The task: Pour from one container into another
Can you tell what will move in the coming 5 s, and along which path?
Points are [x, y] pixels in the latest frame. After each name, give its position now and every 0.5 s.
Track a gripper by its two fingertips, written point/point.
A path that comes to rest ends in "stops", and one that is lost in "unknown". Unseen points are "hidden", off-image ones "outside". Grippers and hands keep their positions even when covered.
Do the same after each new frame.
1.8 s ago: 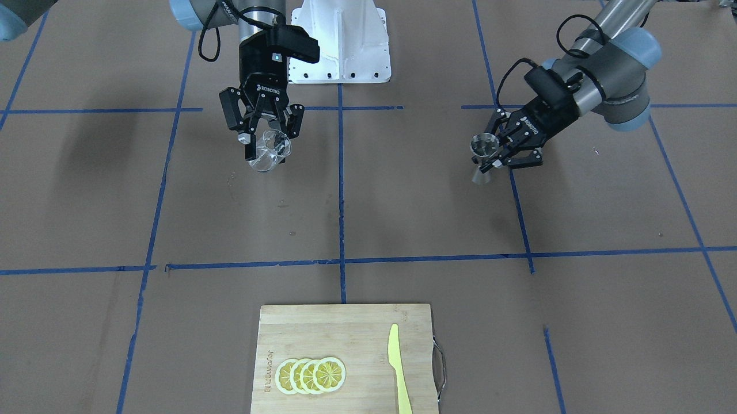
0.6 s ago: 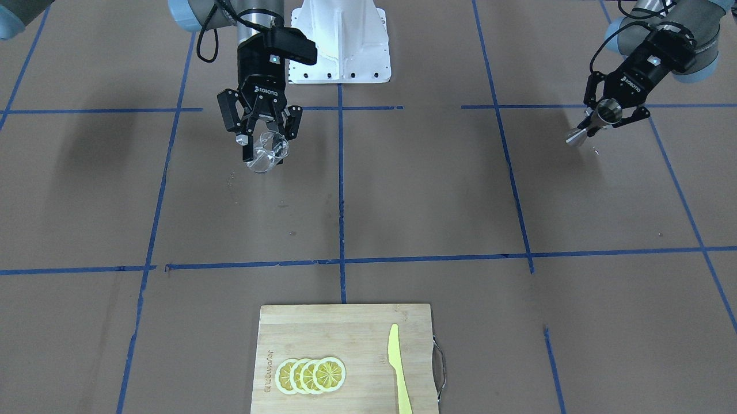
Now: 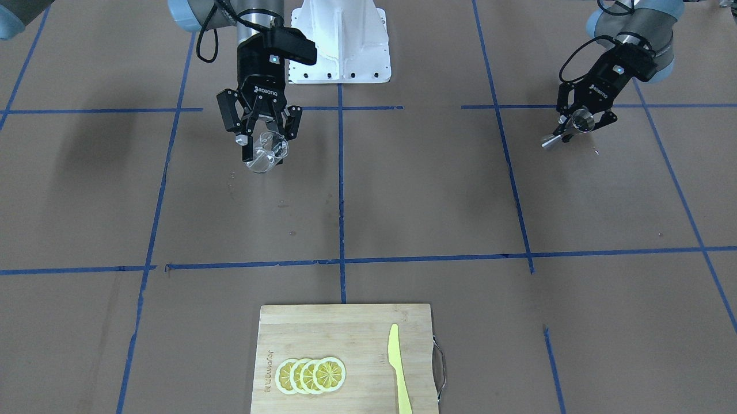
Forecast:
steel jigger: [571, 128] [572, 134] [573, 140] [569, 143] [559, 144] [549, 144] [541, 145] [534, 145] stops
robot's left gripper: [564, 142]/[557, 136] [576, 145]/[568, 142] [571, 152]/[563, 149] [571, 157]/[562, 155] [561, 158]/[552, 155] [551, 157]/[542, 154] [536, 158]/[527, 155] [528, 158]/[520, 155] stops

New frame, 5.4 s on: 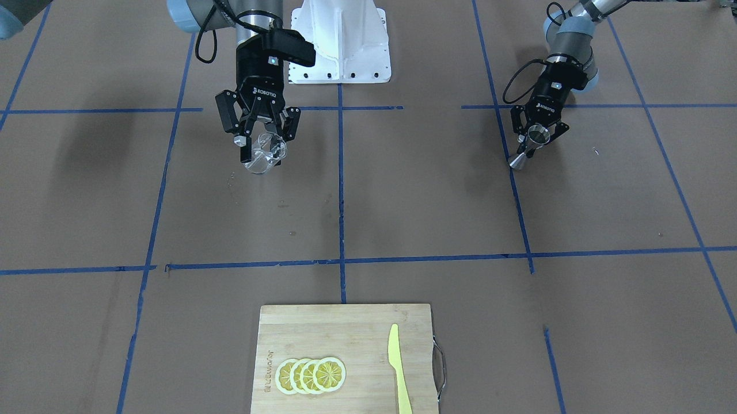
robot's left gripper: [528, 158]/[520, 154] [528, 158]/[521, 154] [528, 157]/[520, 154] [529, 157]/[521, 154] [529, 158]/[521, 155] [531, 159]/[521, 155] [535, 160]/[520, 155] [546, 159]/[512, 146] [549, 157]/[513, 143] [565, 147]/[528, 131] [561, 140]/[525, 123]

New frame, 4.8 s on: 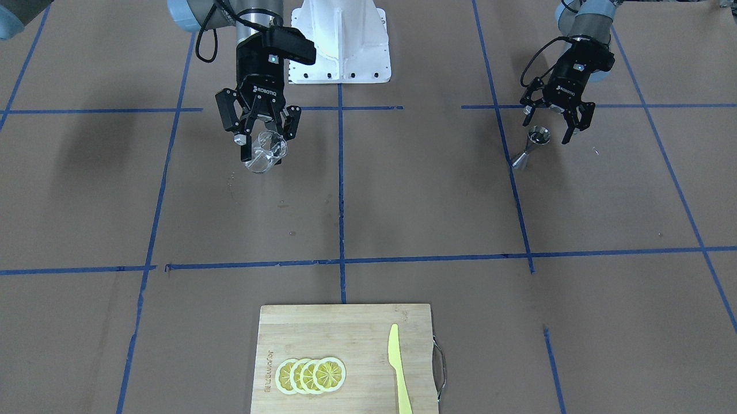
clear glass cup: [266, 152] [266, 152] [266, 152] [266, 153] [266, 153] [265, 153] [264, 153] [263, 153] [224, 160] [185, 168] [164, 173]
robot's left gripper: [564, 143]/[527, 127] [561, 136]/[524, 118] [586, 140]/[545, 120] [662, 168]/[613, 151] outside/[716, 176] outside outside outside outside stops
robot's right gripper: [275, 171]/[249, 168] [275, 170]/[249, 168] [275, 171]/[248, 168] [274, 171]/[248, 169] [274, 172]/[248, 169] [273, 172]/[247, 170] [273, 172]/[247, 170] [274, 171]/[247, 169] [246, 174]/[218, 175] [196, 183]/[168, 183] [172, 193]/[146, 193]

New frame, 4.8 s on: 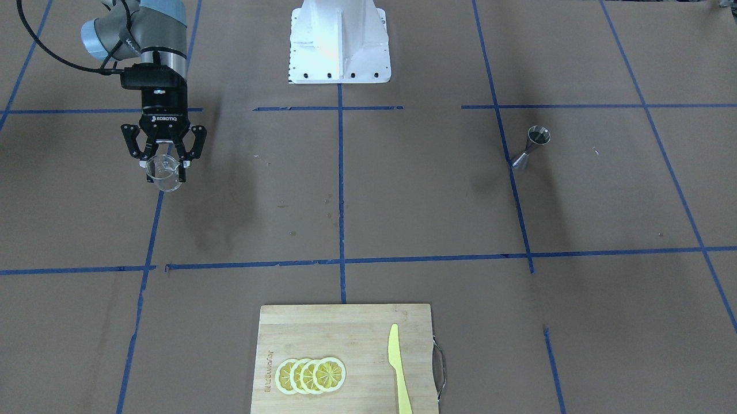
clear glass cup: [166, 171] [161, 174] [157, 177] [152, 179] [149, 180] [145, 181] stops
robot's right gripper: [181, 187]/[153, 187] [165, 197]/[140, 196] [165, 195]/[142, 194] [165, 194]/[143, 192] [163, 194]/[142, 193] [160, 195]/[138, 193] [168, 191]/[130, 188] stops

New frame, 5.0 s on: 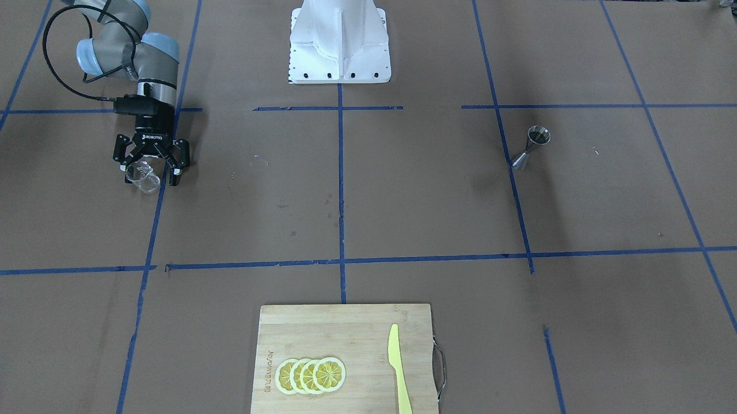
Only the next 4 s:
robot's right gripper: [172, 188]/[132, 185] [166, 185]/[125, 182] [160, 171]/[116, 170] [150, 183]/[102, 181] [86, 210]/[31, 210] outside outside outside outside

